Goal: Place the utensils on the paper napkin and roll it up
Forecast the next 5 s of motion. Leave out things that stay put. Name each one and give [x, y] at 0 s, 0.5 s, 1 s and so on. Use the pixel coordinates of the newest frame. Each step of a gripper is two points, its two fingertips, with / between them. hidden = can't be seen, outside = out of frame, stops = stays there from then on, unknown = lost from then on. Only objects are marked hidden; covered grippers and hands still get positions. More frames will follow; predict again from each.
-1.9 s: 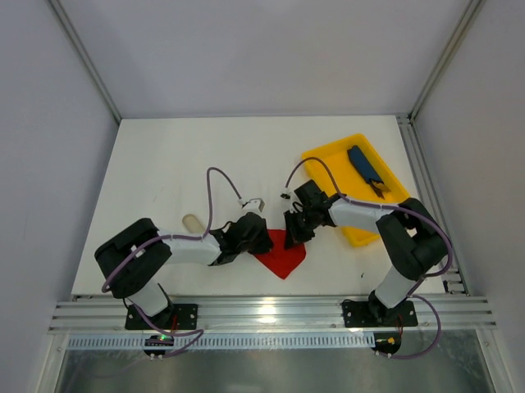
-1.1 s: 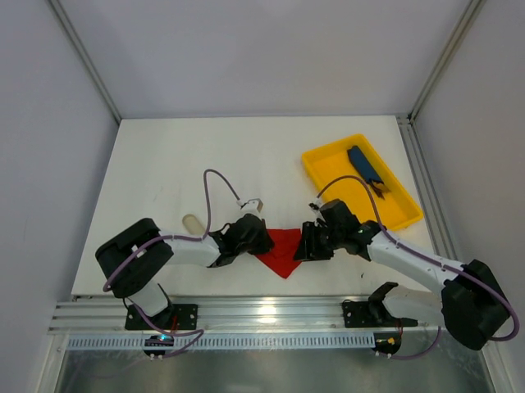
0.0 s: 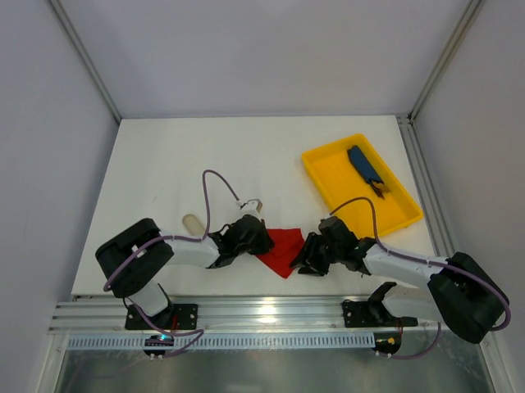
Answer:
robot's left gripper: [273, 244]/[273, 244] [273, 244]/[273, 244] [273, 244]/[273, 244] [273, 244]/[273, 244] [274, 244]/[274, 244] [274, 244]/[274, 244] [275, 244]/[275, 244] [275, 244]/[275, 244] [275, 244]/[275, 244] [268, 243]/[268, 243] [262, 243]/[262, 243]
robot's right gripper: [290, 266]/[298, 271] [287, 266]/[295, 272] [286, 265]/[292, 269] [287, 266]/[290, 268] [283, 257]/[284, 257] [276, 250]/[276, 250] [280, 245]/[280, 245] stops

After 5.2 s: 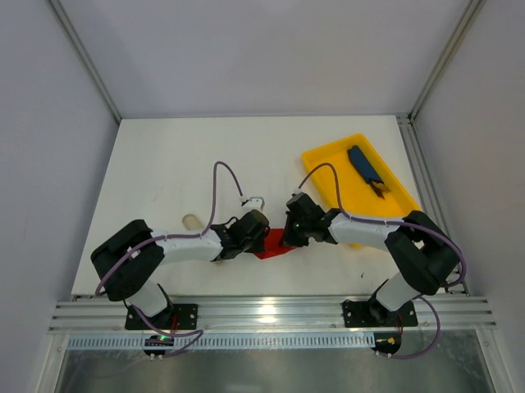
red paper napkin: [272, 242] [272, 242] [272, 242] [272, 241] [273, 238] [273, 236] [272, 233] stops
robot's left gripper: [262, 243]/[262, 243] [263, 239]/[263, 239] [265, 240]/[265, 240] [264, 242]/[264, 242] [265, 242]/[265, 242] [265, 242]/[265, 242] [266, 241]/[266, 241] [267, 240]/[267, 240] [264, 223]/[264, 223] [258, 216]/[258, 216] [265, 219]/[265, 219]
robot's right gripper: [281, 244]/[281, 244] [281, 245]/[281, 245] [281, 244]/[281, 244] [281, 244]/[281, 244] [281, 230]/[281, 230] [282, 224]/[282, 224] [279, 220]/[279, 220] [276, 219]/[276, 219] stops

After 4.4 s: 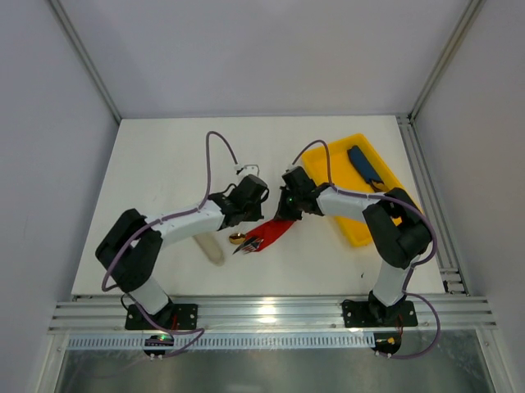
robot's left gripper: [257, 213]/[257, 213] [264, 219]/[264, 219] [266, 221]/[266, 221] [266, 220]/[266, 220] [266, 212]/[266, 212] [267, 223]/[267, 223] stops
robot's right gripper: [276, 219]/[276, 219] [275, 218]/[275, 218] [274, 214]/[274, 214] [273, 215]/[273, 215] [271, 214]/[271, 214] [271, 214]/[271, 214] [271, 214]/[271, 214] [265, 206]/[273, 208] [275, 196]/[278, 196] [281, 206]/[294, 205] [288, 202]/[303, 200]

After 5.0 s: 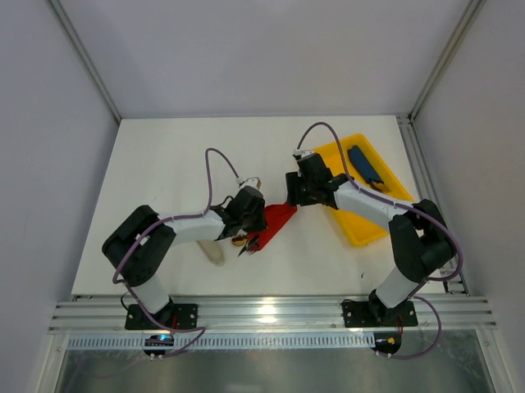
robot's right gripper: [289, 202]/[303, 200] [290, 206]/[298, 205] [288, 198]/[294, 197] [291, 196]/[297, 195] [291, 201]/[301, 200] [290, 209]/[296, 208] [290, 204]/[295, 203] [287, 202]/[291, 201] [287, 197]/[293, 196] [273, 203]/[273, 203] [272, 212]/[272, 212]

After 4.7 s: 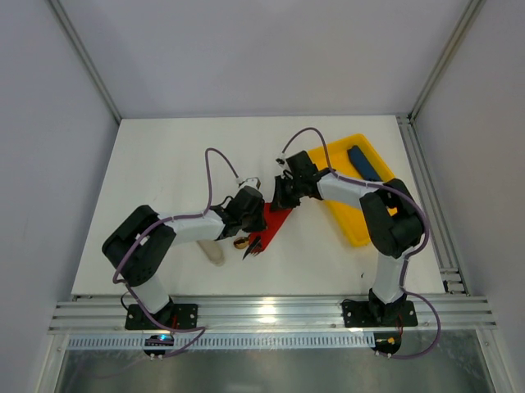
red paper napkin: [269, 223] [269, 224] [269, 224] [269, 224] [269, 223] [270, 225] [270, 227] [269, 229] [267, 231] [262, 233] [257, 234]
silver fork: [270, 230] [270, 230] [270, 230] [270, 229] [270, 228] [270, 230] [269, 232] [269, 233] hidden hidden [253, 224]
dark metal knife: [265, 232] [265, 232] [265, 232] [265, 231] [266, 230] [265, 231] [265, 233] [264, 234] hidden hidden [257, 224]
robot's left gripper: [266, 225]/[266, 225] [266, 225]/[266, 225] [264, 220]/[264, 220] [266, 212]/[266, 212] [265, 218]/[265, 218] [271, 230]/[271, 230] [276, 248]/[276, 248] [270, 239]/[270, 239] [256, 229]/[256, 229] [246, 215]/[246, 215] [244, 229]/[244, 229]
robot's right gripper: [271, 210]/[271, 210] [273, 212]/[273, 212] [273, 212]/[273, 212] [273, 212]/[273, 212] [274, 210]/[274, 210] [277, 215]/[277, 215] [278, 217]/[278, 217] [283, 220]/[283, 220] [279, 229]/[279, 229] [264, 239]/[264, 239] [260, 240]/[260, 240]

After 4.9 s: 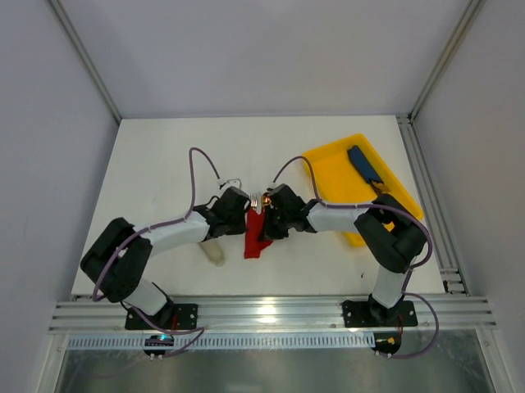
robot's left gripper: [243, 227]/[243, 227] [251, 240]/[251, 240] [257, 248]/[257, 248] [257, 253]/[257, 253] stops
robot's right gripper: [260, 240]/[260, 240] [259, 241]/[259, 241] [259, 241]/[259, 241] [259, 241]/[259, 241] [269, 243]/[271, 243] [270, 240]/[272, 239] [270, 242]/[272, 241] [279, 236]/[281, 235] [271, 231]/[280, 229] [267, 229]/[277, 229] [264, 228]/[271, 228]

